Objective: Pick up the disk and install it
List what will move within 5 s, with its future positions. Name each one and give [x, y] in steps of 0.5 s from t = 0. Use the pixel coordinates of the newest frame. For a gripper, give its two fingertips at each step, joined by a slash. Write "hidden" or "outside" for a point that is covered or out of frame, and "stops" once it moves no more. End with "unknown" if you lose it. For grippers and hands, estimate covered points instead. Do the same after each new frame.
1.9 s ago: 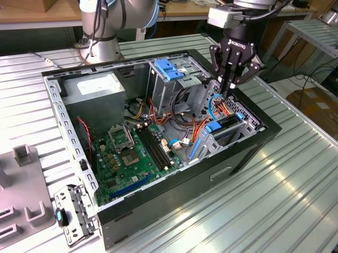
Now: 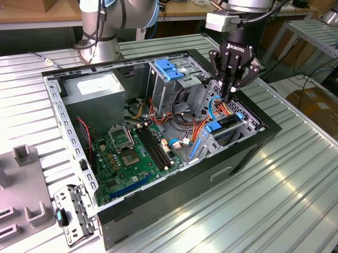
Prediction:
gripper: [225, 96]/[230, 99] [228, 99]/[230, 100] [227, 100]/[230, 101] [226, 99]/[228, 101] [227, 103]/[229, 104] [228, 105]/[230, 106] [227, 106]/[229, 108] [226, 108]/[228, 109] [227, 111]/[229, 113] stops

